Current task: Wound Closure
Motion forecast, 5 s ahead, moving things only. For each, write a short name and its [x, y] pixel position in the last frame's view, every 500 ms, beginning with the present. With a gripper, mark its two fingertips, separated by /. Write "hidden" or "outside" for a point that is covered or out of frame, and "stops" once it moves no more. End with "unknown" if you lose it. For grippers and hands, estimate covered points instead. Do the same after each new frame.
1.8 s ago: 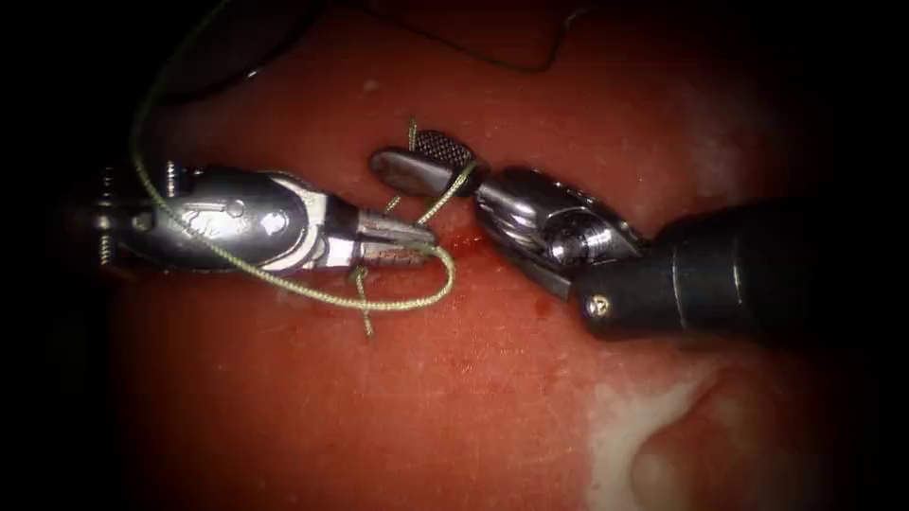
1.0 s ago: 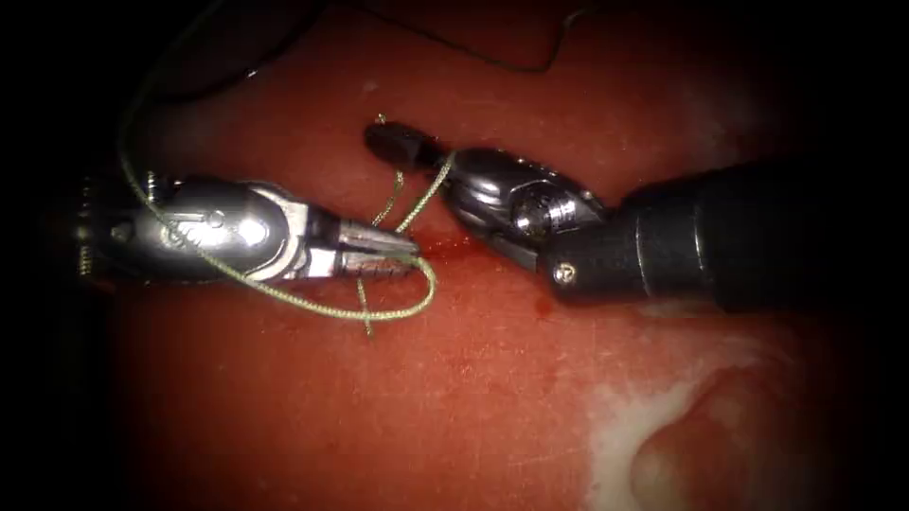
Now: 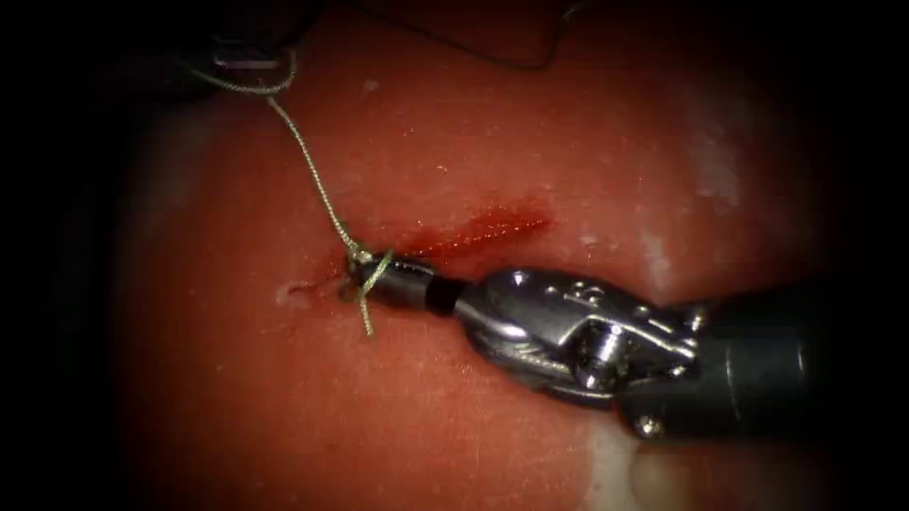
green suture thread: [301, 142] [324, 143] [339, 150] [343, 153] [338, 154] [321, 158] [323, 159] [324, 159] [345, 132] [371, 99] [433, 92]
right gripper: [352, 274]/[359, 261] [352, 313]/[359, 300] [352, 353]/[359, 339] [338, 371]/[346, 356] [333, 362]/[345, 337] [335, 311]/[375, 238] [294, 251]/[342, 178] [241, 229]/[290, 158] [307, 245]/[349, 168] [403, 267]/[436, 182] [495, 322]/[524, 234]

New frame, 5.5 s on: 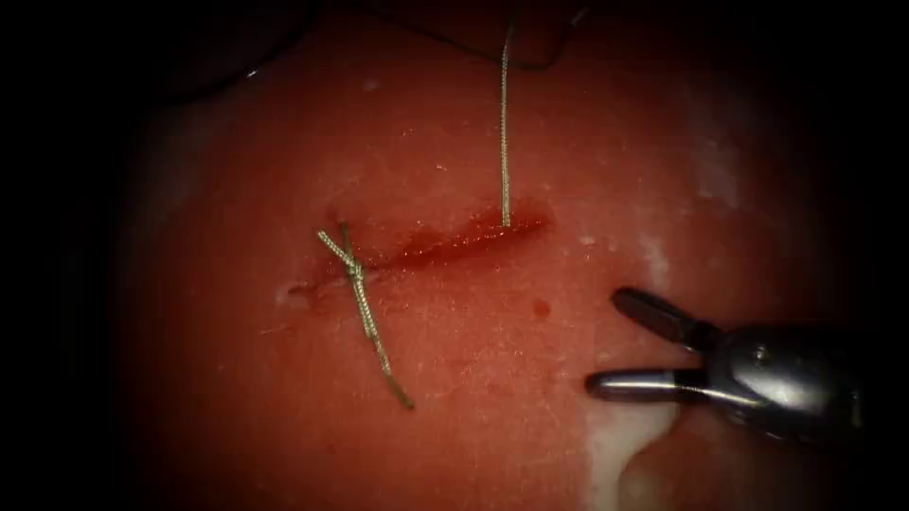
green suture thread: [503, 92] [625, 149] [625, 150] [625, 150] [625, 150] [625, 150] [625, 150] [605, 145] [584, 139] [567, 134] [563, 130]
left gripper: outside [241, 148]/[233, 253] [349, 366]/[348, 458] [407, 358]/[409, 444] [419, 365]/[422, 443] [428, 361]/[430, 427] [408, 373]/[408, 390] [374, 339]/[374, 356] [340, 304]/[340, 321] [313, 278]/[313, 295] [316, 282]/[315, 302]
right gripper: [587, 385]/[614, 295] [554, 390]/[584, 297] [528, 380]/[555, 273] [522, 383]/[549, 277] [520, 382]/[547, 280] [520, 382]/[547, 280] [518, 382]/[545, 280] [425, 368]/[441, 268] [331, 353]/[337, 256] [257, 338]/[255, 253] [261, 319]/[260, 283]

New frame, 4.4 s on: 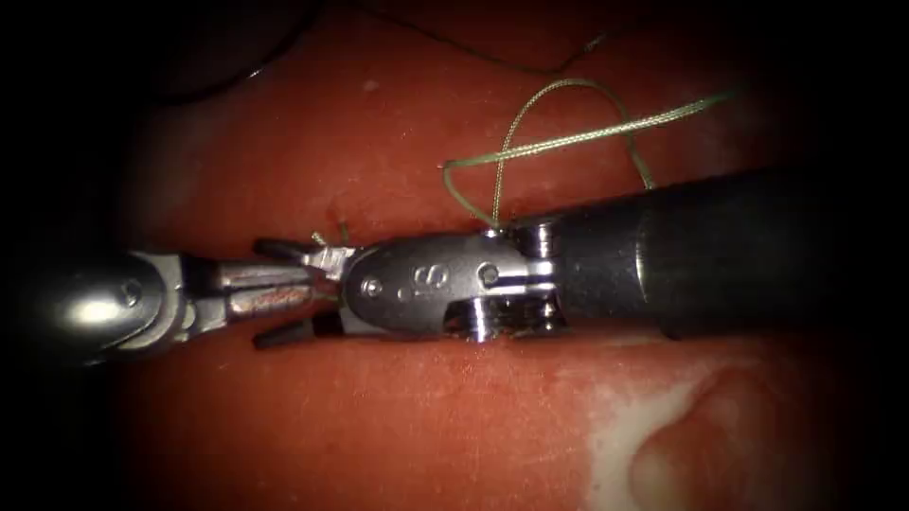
green suture thread: [568, 135] [564, 130] [575, 142] [596, 165] [609, 174] [639, 192] [569, 283] [555, 318] [564, 329] [589, 318] [589, 329]
curved suture needle: [251, 70] [251, 70] [251, 70] [251, 70] [252, 70] [254, 71] [254, 71] [231, 58] [265, 97] [365, 164] [404, 173]
left gripper: [313, 277]/[313, 294] [315, 281]/[314, 301] [230, 271]/[228, 289] [116, 262]/[116, 289] [140, 215]/[143, 273] [136, 64]/[143, 145] [205, 55]/[206, 130] [199, 76]/[200, 118] [227, 150]/[231, 178] [308, 238]/[315, 273] [347, 233]/[353, 262]
right gripper: [256, 342]/[254, 247] [260, 323]/[259, 277] [345, 339]/[344, 283] [514, 392]/[516, 276] [622, 412]/[622, 295] [714, 424]/[710, 299] [579, 508]/[575, 363] [584, 509]/[574, 372] [636, 439]/[630, 306] [610, 236]/[626, 138] [443, 111]/[474, 67]

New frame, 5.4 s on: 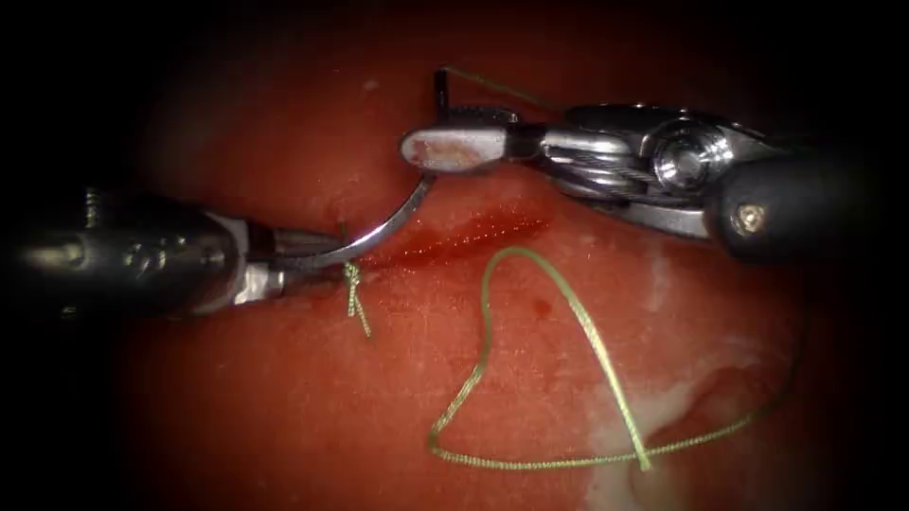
green suture thread: [589, 334] [589, 334] [709, 197] [614, 72] [565, 56] [543, 64] [551, 68] [540, 71] [531, 63] [544, 61] [562, 62]
curved suture needle: [403, 202] [408, 196] [459, 196] [478, 219] [445, 207] [401, 185] [389, 179] [393, 165] [407, 167] [421, 183] [433, 190]
left gripper: [341, 243]/[342, 265] [341, 236]/[342, 261] [364, 207]/[367, 272] [356, 149]/[367, 245] [379, 143]/[392, 234] [413, 152]/[426, 230] [399, 194]/[411, 248] [401, 212]/[403, 226] [424, 212]/[427, 223] [434, 237]/[438, 250] [446, 242]/[451, 257]
right gripper: [402, 148]/[433, 116] [382, 153]/[402, 135] [433, 165]/[448, 148] [478, 171]/[484, 144] [459, 165]/[459, 126] [425, 156]/[420, 105] [419, 163]/[412, 111] [420, 224]/[399, 84] [388, 171]/[416, 38] [410, 183]/[445, 61] [410, 152]/[431, 79]

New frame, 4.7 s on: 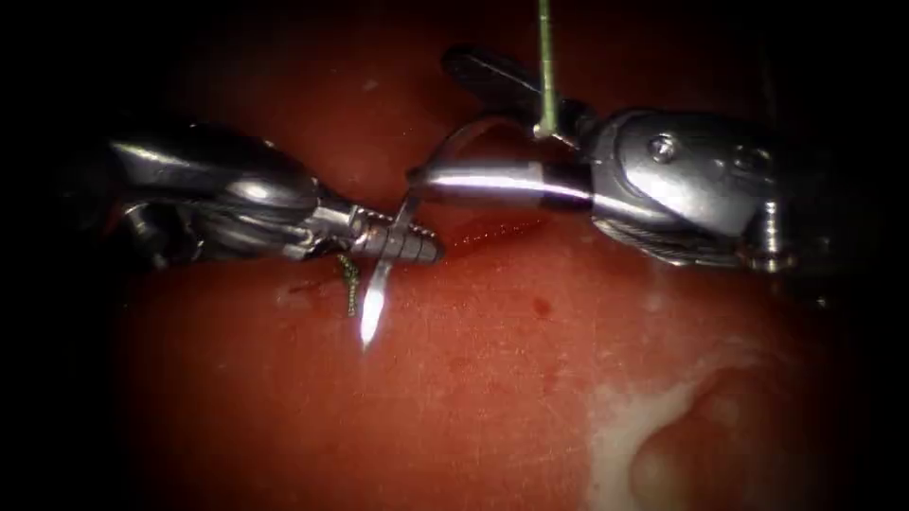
green suture thread: [547, 62] [572, 62] [601, 57] [690, 125] [660, 142] [630, 142] [620, 140] [601, 144] [534, 143] [497, 147] [468, 155]
curved suture needle: [423, 189] [440, 192] [466, 182] [478, 145] [463, 129] [427, 120] [418, 117] [407, 128] [417, 191] [423, 243] [423, 280]
left gripper: [436, 241]/[440, 254] [453, 243]/[459, 258] [445, 200]/[449, 265] [411, 243]/[426, 327] [456, 293]/[473, 369] [448, 291]/[464, 365] [452, 297]/[468, 371] [450, 296]/[465, 368] [439, 290]/[454, 364] [432, 290]/[446, 364] [425, 294]/[439, 368]
right gripper: [409, 179]/[442, 60] [411, 133]/[425, 92] [443, 129]/[450, 89] [448, 106]/[451, 67] [420, 104]/[424, 64] [384, 94]/[388, 54] [373, 90]/[377, 52] [362, 102]/[366, 64] [368, 169]/[369, 133] [374, 227]/[374, 194] [375, 267]/[376, 238]

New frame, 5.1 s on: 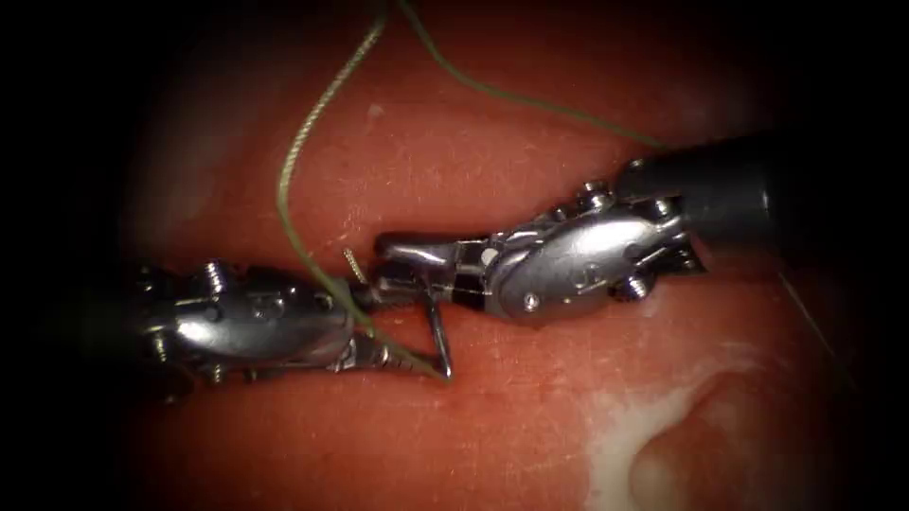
green suture thread: [462, 156] [490, 149] [483, 142] [480, 145] [480, 145] [480, 145] [476, 149] [518, 128] [582, 128] [589, 128] [597, 128]
curved suture needle: [423, 287] [430, 290] [435, 284] [430, 285] [426, 285] [425, 287] [420, 288] [446, 234] [429, 180] [421, 166] [413, 152]
left gripper: [423, 295]/[438, 369] [423, 301]/[438, 375] [428, 295]/[443, 369] [426, 295]/[442, 370] [420, 302]/[436, 378] [416, 309]/[432, 383] [413, 318]/[429, 390] [425, 301]/[439, 375] [425, 309]/[439, 380] stops
right gripper: [375, 274]/[376, 246] [386, 288]/[388, 255] [389, 278]/[391, 246] [385, 285]/[388, 251] [384, 287]/[388, 253] [385, 294]/[388, 260] [384, 299]/[385, 264] [406, 236]/[409, 200] [385, 186]/[386, 149] [376, 167]/[377, 130] [368, 148]/[368, 111]

